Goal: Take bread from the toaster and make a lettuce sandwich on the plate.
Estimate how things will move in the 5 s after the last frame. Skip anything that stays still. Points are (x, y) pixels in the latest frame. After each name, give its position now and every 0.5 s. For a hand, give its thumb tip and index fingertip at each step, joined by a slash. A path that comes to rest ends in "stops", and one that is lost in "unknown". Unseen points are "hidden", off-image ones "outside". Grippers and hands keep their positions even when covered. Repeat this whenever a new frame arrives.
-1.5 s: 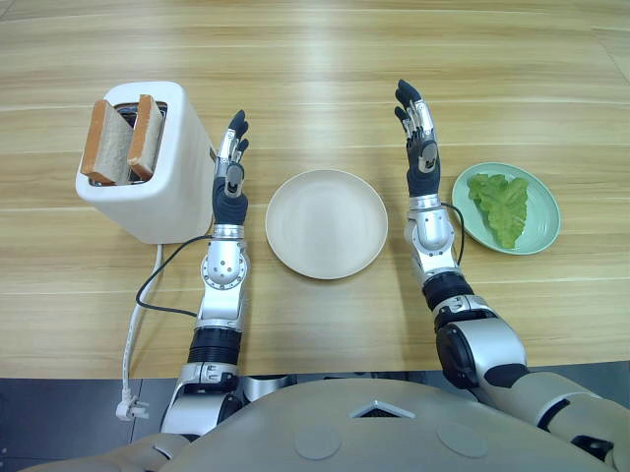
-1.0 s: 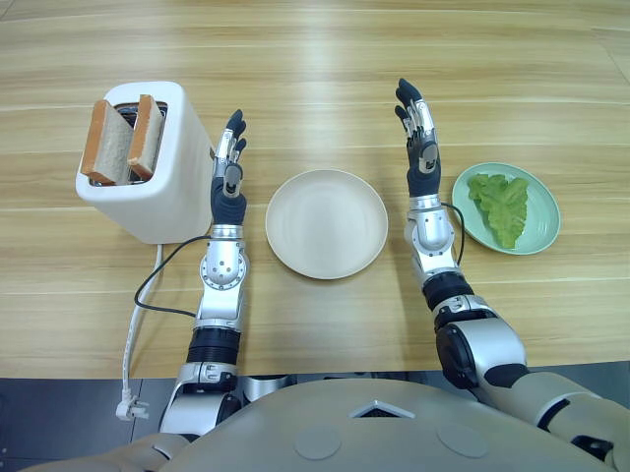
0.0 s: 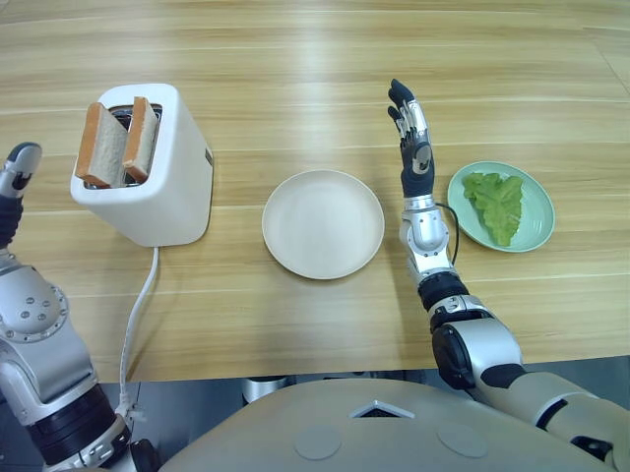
slice of white bread: (106, 149) (106, 149) (106, 149) (108, 150) (111, 150) (114, 150) (117, 150) (121, 148) (122, 140) (118, 122) (111, 98)
slice of white bread: (144, 145) (144, 145) (144, 145) (144, 145) (144, 147) (145, 147) (149, 147) (154, 144) stops
left robot hand: (35, 147)/(0, 123) (76, 155)/(31, 128) (117, 164)/(62, 134) (121, 167)/(69, 136) (116, 170)/(70, 138) (113, 172)/(71, 140) (116, 171)/(74, 140) (121, 169)/(79, 136) (121, 157)/(87, 135) (111, 131)/(88, 122) (91, 101)/(66, 86)

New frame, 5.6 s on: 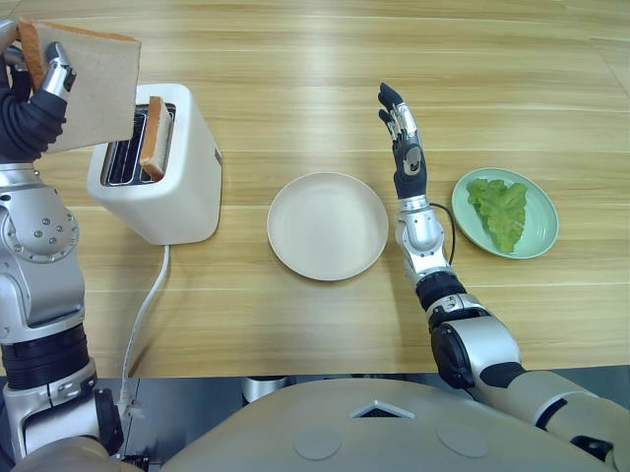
slice of white bread: (84, 87) (155, 71) (306, 114) (329, 186) (331, 203) (333, 215) (334, 223) stops
left robot hand: (55, 45)/(22, 25) (106, 19)/(77, 7) (267, 67)/(256, 56) (303, 155)/(298, 152) (306, 173)/(301, 171) (303, 180)/(299, 173) (291, 170)/(288, 151) (255, 124)/(215, 42) (265, 143)/(246, 76) (254, 147)/(235, 82) (259, 153)/(240, 91)
right robot hand: (414, 150)/(382, 84) (421, 143)/(391, 76) (440, 126)/(416, 59) (437, 126)/(412, 59) (434, 126)/(409, 60) (433, 126)/(407, 60) (433, 126)/(407, 60) (434, 125)/(408, 59) (509, 149)/(522, 91) (514, 183)/(543, 152) (488, 203)/(514, 174)

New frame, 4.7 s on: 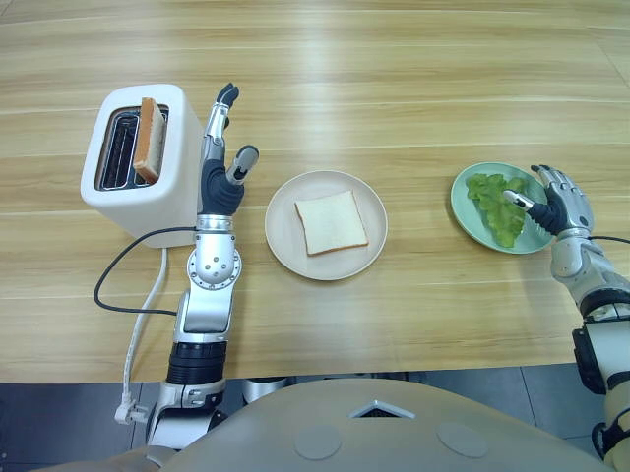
green lettuce leaf: (498, 206) (498, 206) (506, 209) (508, 212) (509, 213) (508, 191) (485, 150) (428, 136) (355, 160) (329, 183) (325, 201)
left robot hand: (252, 148)/(232, 84) (264, 155)/(245, 95) (268, 157)/(249, 96) (271, 157)/(253, 98) (273, 157)/(256, 99) (275, 158)/(257, 99) (275, 157)/(256, 100) (277, 154)/(256, 98) (280, 148)/(258, 94) stops
right robot hand: (505, 194)/(532, 167) (477, 209)/(503, 178) (488, 213)/(505, 190) (494, 212)/(501, 193) (497, 210)/(499, 194) (499, 190)/(499, 174) (483, 158)/(480, 139) (428, 152)/(424, 129) (358, 173)/(348, 152) (332, 187)/(319, 176) (324, 206)/(311, 198)

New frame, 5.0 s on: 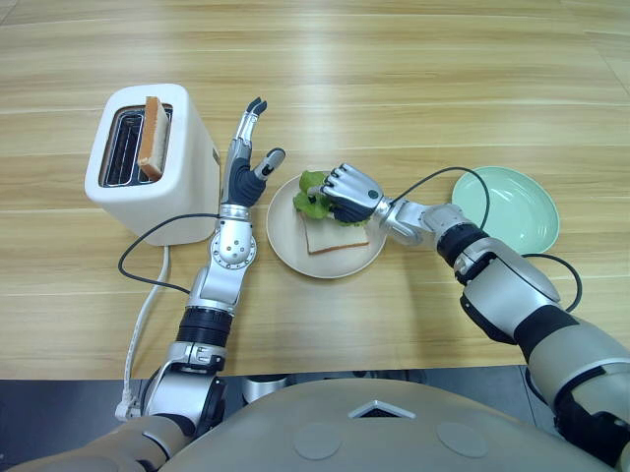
slice of white bread: (154, 144) (154, 144) (154, 144) (154, 144) (154, 144) (154, 144) (153, 143) (153, 138) (152, 134) (132, 104) (103, 57)
green lettuce leaf: (325, 201) (328, 210) (332, 220) stops
left robot hand: (282, 151)/(260, 97) (282, 151)/(260, 98) (282, 151)/(260, 99) (275, 149)/(255, 88) (218, 159)/(183, 110) (176, 166)/(129, 127) (184, 162)/(139, 126) (169, 155)/(135, 127) (154, 148)/(132, 129) (116, 102)/(95, 81) (79, 35)/(53, 14)
right robot hand: (324, 206)/(311, 198) (327, 223)/(308, 193) (330, 241)/(304, 189) (360, 173)/(346, 92) (398, 145)/(398, 62) (428, 123)/(440, 38) (428, 126)/(442, 38) (428, 128)/(442, 40) (428, 129)/(441, 43) (419, 135)/(430, 53) (416, 137)/(427, 57)

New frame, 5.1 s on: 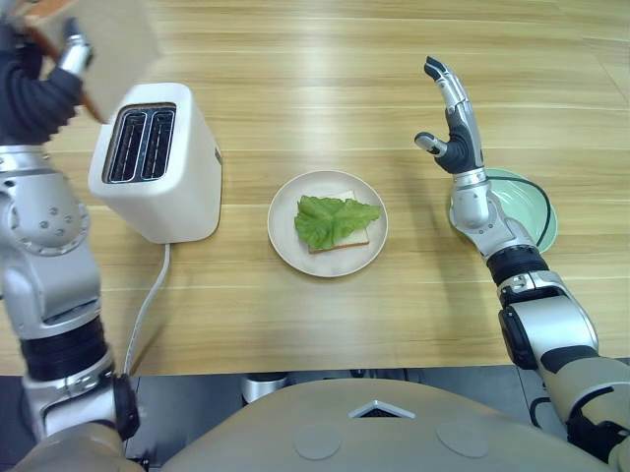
slice of white bread: (96, 47) (289, 141) (341, 180) (342, 191) (338, 201) (333, 208) (329, 208) (330, 213) (332, 217) (335, 213) (337, 210)
left robot hand: (72, 22)/(44, 0) (267, 113)/(262, 99) (320, 155)/(319, 145) (321, 168)/(319, 159) (318, 178)/(316, 169) (316, 185)/(314, 175) (315, 187)/(310, 176) (317, 175)/(310, 157) (325, 123)/(298, 36) (298, 98)/(263, 0) (262, 101)/(257, 91)
right robot hand: (416, 138)/(427, 57) (434, 145)/(441, 55) (416, 167)/(415, 79) (397, 182)/(392, 100) (377, 225)/(355, 154) (357, 257)/(323, 197) (340, 260)/(308, 210) (336, 259)/(305, 218) (339, 259)/(308, 221) (386, 203)/(332, 143) (388, 159)/(377, 156)

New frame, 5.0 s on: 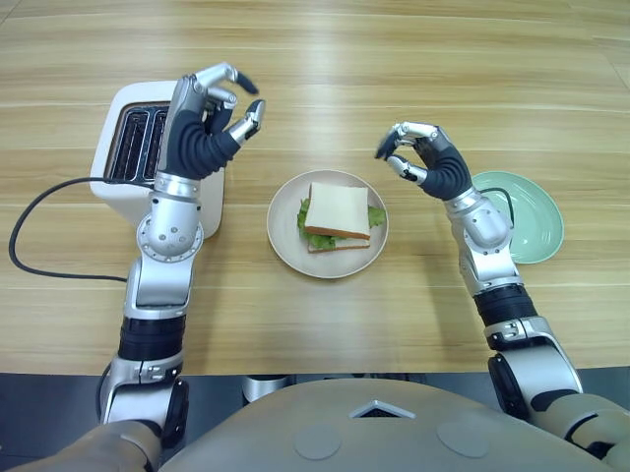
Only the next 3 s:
slice of white bread: (334, 223) (334, 223) (330, 220) (338, 185) (341, 151) stops
slice of white bread: (337, 210) (337, 210) (331, 206) (340, 173) (342, 136) stops
green lettuce leaf: (334, 221) (334, 221) (328, 217) (336, 182) (339, 147) stops
round beige plate: (327, 224) (327, 224) (321, 220) (331, 184) (334, 147) stops
left robot hand: (262, 101)/(257, 91) (295, 262)/(305, 250) (294, 322)/(300, 316) (303, 257)/(306, 251) (305, 218)/(308, 211) (323, 176)/(318, 136) (225, 157)/(247, 83)
right robot hand: (388, 159)/(377, 156) (377, 260)/(362, 253) (357, 296)/(348, 290) (352, 254)/(344, 247) (357, 207)/(354, 202) (363, 184)/(354, 136) (406, 169)/(376, 88)

